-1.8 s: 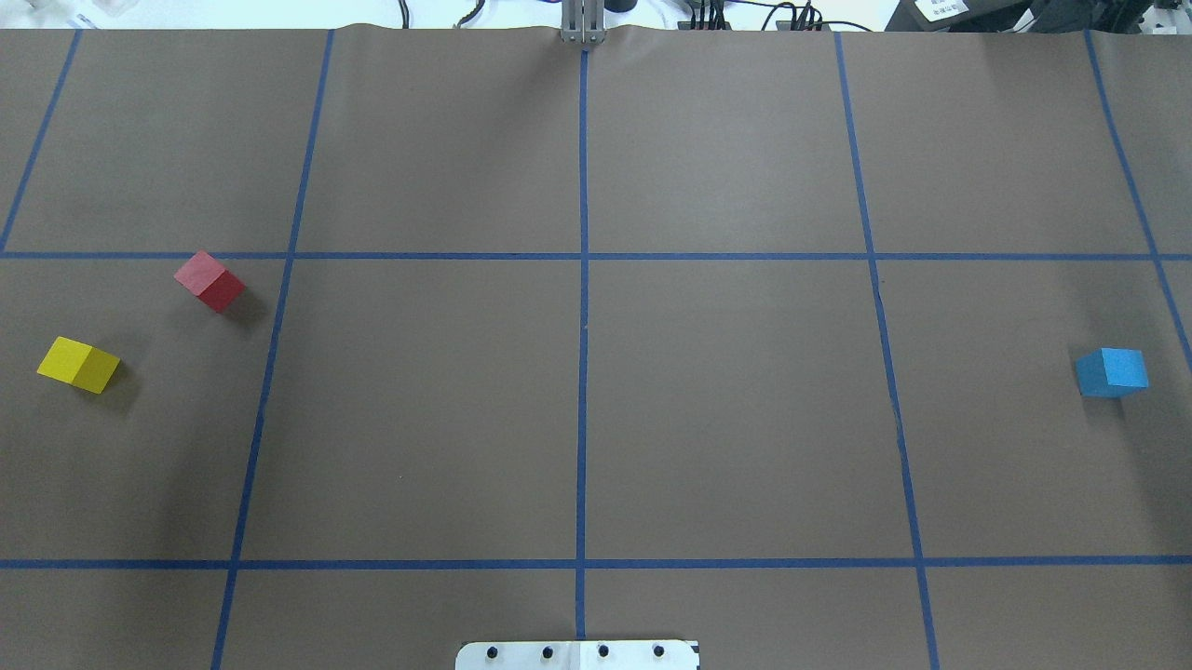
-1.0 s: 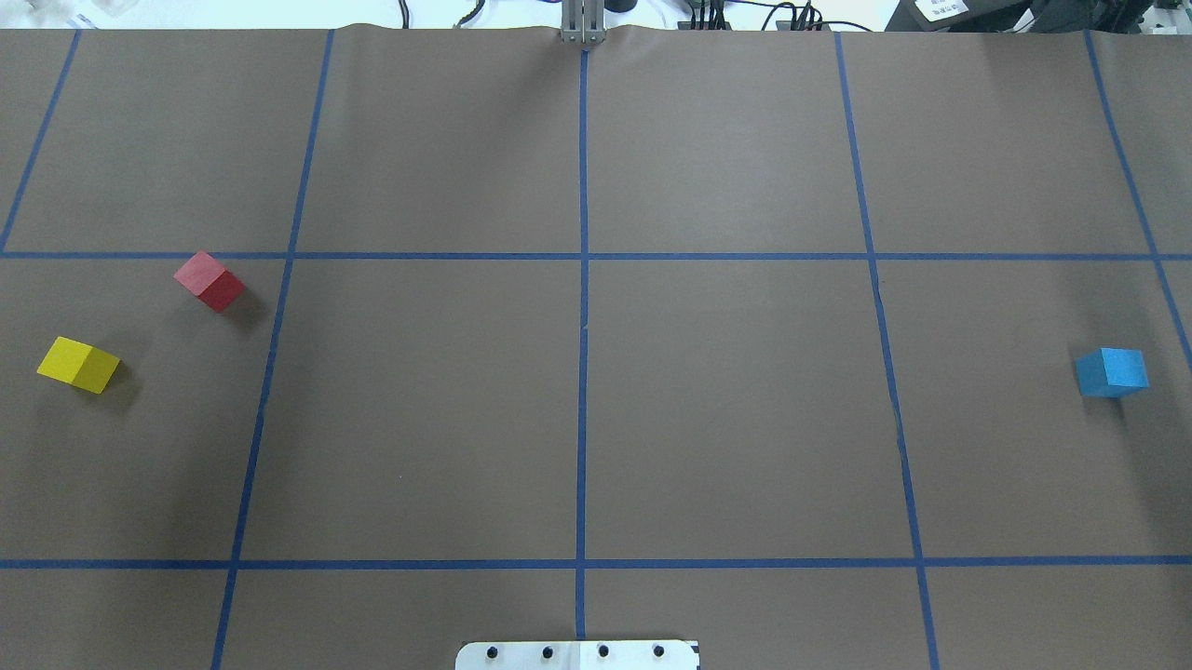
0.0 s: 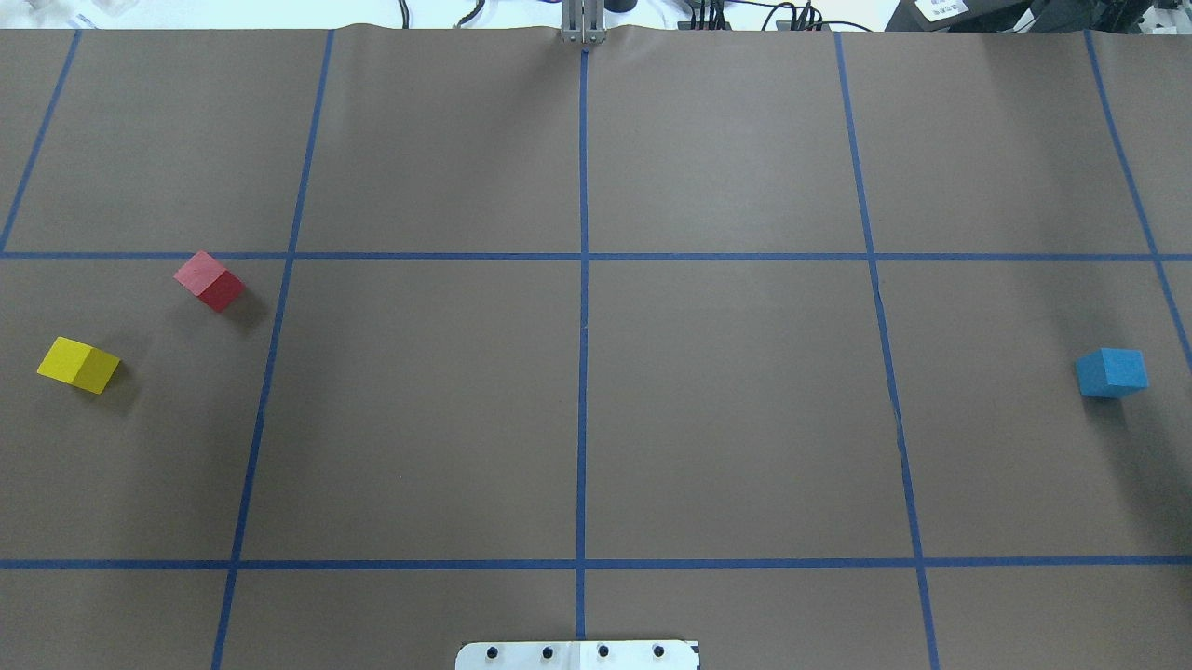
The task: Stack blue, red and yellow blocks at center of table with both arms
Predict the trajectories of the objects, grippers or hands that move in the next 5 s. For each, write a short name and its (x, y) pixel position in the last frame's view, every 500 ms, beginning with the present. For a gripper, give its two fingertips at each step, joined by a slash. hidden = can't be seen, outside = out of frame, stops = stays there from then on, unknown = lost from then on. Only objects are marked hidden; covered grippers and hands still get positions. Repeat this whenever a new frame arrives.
blue block: (1112, 372) (1112, 372) (1111, 372) (1101, 367) (1090, 361) (1052, 336) (919, 281) (762, 268) (621, 286) (581, 312) (575, 319)
robot's right gripper: outside (1156, 309)/outside (1116, 353)/(1184, 355) (1096, 371)/(1164, 373) (1094, 390)/(1143, 389) (1045, 358)/(1082, 355) (915, 288)/(952, 285) (741, 279)/(780, 275) (606, 294)/(645, 295) (559, 322)/(598, 326) (552, 327)/(602, 331)

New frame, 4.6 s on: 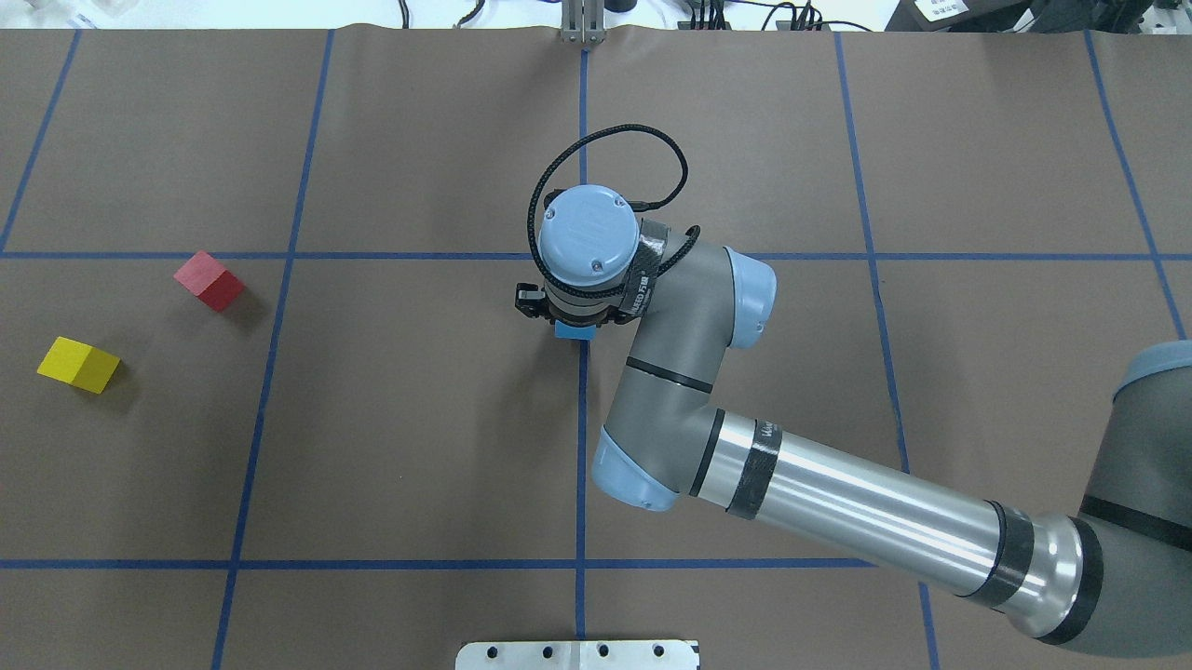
red block: (209, 281) (209, 281) (209, 281) (209, 281) (209, 281) (209, 281) (209, 281) (209, 281) (215, 286) (233, 274) (310, 255)
robot's left gripper: outside outside outside outside (26, 197)/(81, 231) (128, 250)/(179, 287) (183, 255)/(233, 289) (198, 256)/(247, 289) (206, 270)/(250, 302) (229, 267)/(257, 287) (293, 237)/(329, 249)
robot's right gripper: (558, 325)/(598, 328) (548, 325)/(606, 329) (567, 248)/(639, 256) (730, 152)/(803, 150) (977, 130)/(1044, 110) outside outside outside outside outside outside

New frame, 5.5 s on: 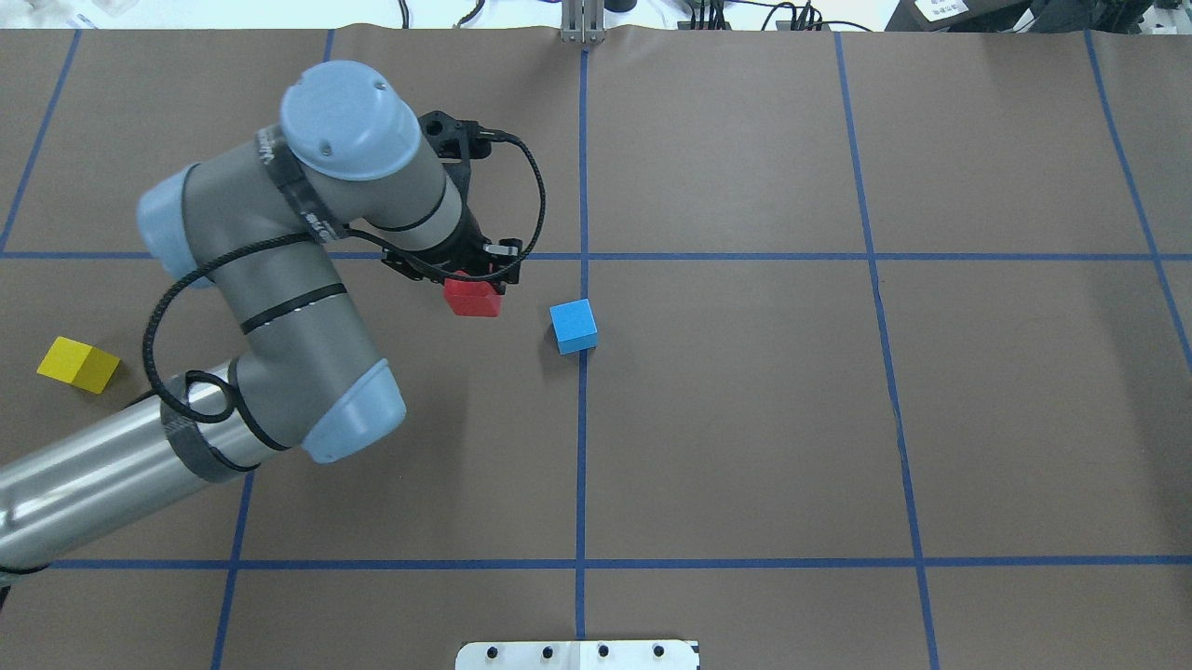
red block: (473, 290) (560, 300) (568, 300) (568, 301) (572, 310) (575, 320) (575, 320) (575, 316) stops
robot's left gripper: (458, 285)/(500, 287) (545, 301)/(587, 293) (546, 299)/(587, 289) (546, 298)/(586, 289) (552, 311)/(592, 303) (555, 320)/(595, 313) (555, 318)/(595, 311) (556, 316)/(596, 309) (552, 313)/(592, 306) (543, 312)/(598, 304) (540, 304)/(611, 297)

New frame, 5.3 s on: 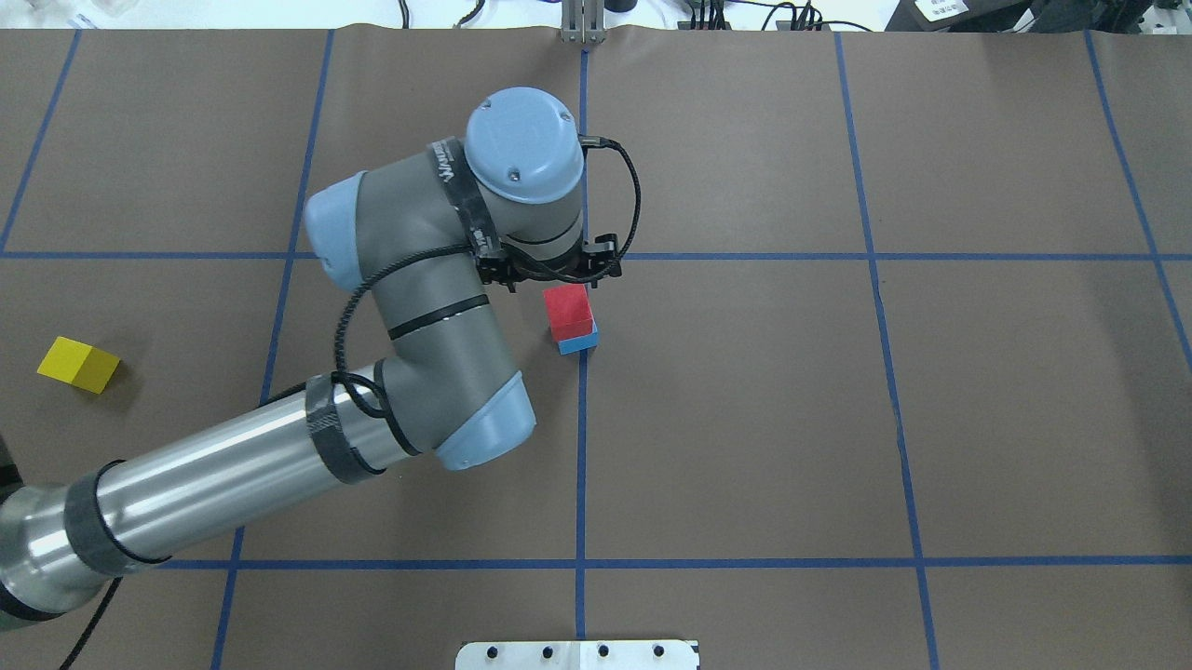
yellow block: (78, 365) (78, 365) (78, 365) (78, 365) (78, 365) (78, 365) (79, 365) (91, 360) (146, 340) (296, 305) (443, 290)
robot's left gripper: (517, 285)/(591, 282) (354, 271)/(430, 286) (116, 280)/(188, 309) (2, 336)/(72, 357) (17, 338)/(83, 355) (32, 343)/(95, 363) (49, 358)/(108, 379) (70, 363)/(106, 376) (108, 330)/(144, 343) (244, 274)/(288, 279) (457, 300)/(504, 295)

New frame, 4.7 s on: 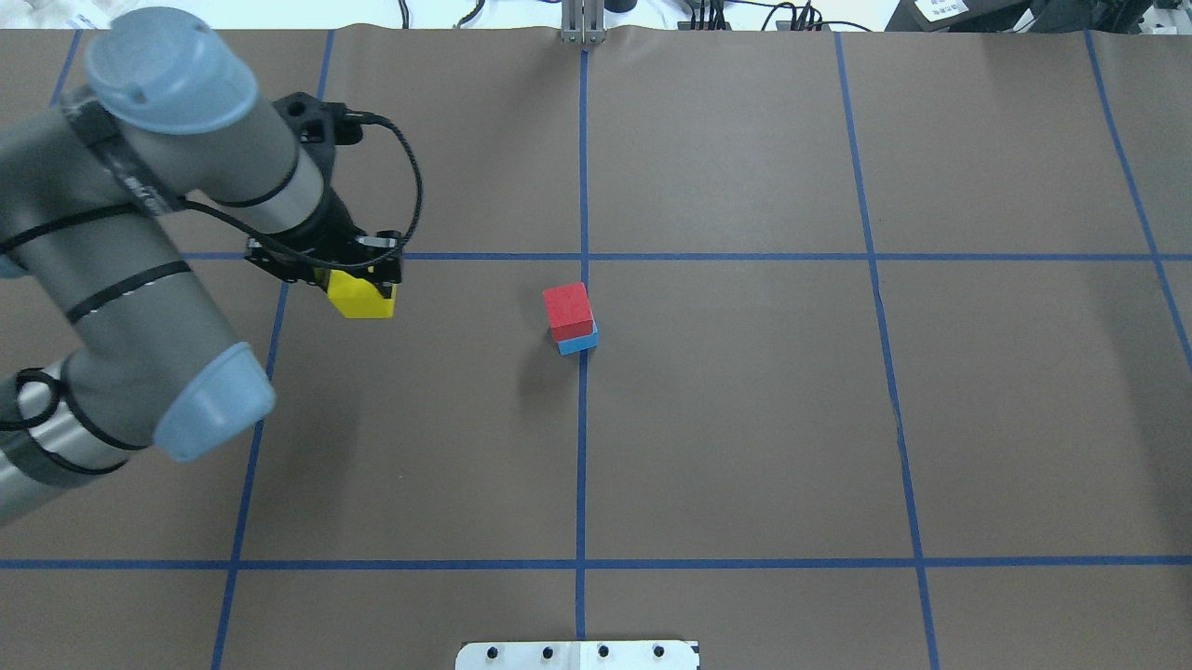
yellow block: (361, 290) (505, 289) (566, 284) (569, 283) (571, 287) stops
robot's left gripper: (343, 289)/(388, 290) (517, 296)/(564, 289) (545, 288)/(589, 280) (551, 285)/(594, 278) (551, 294)/(594, 288) (551, 299)/(594, 293) (541, 301)/(595, 293) (527, 297)/(607, 288) (346, 270)/(433, 281) (69, 217)/(151, 250) outside

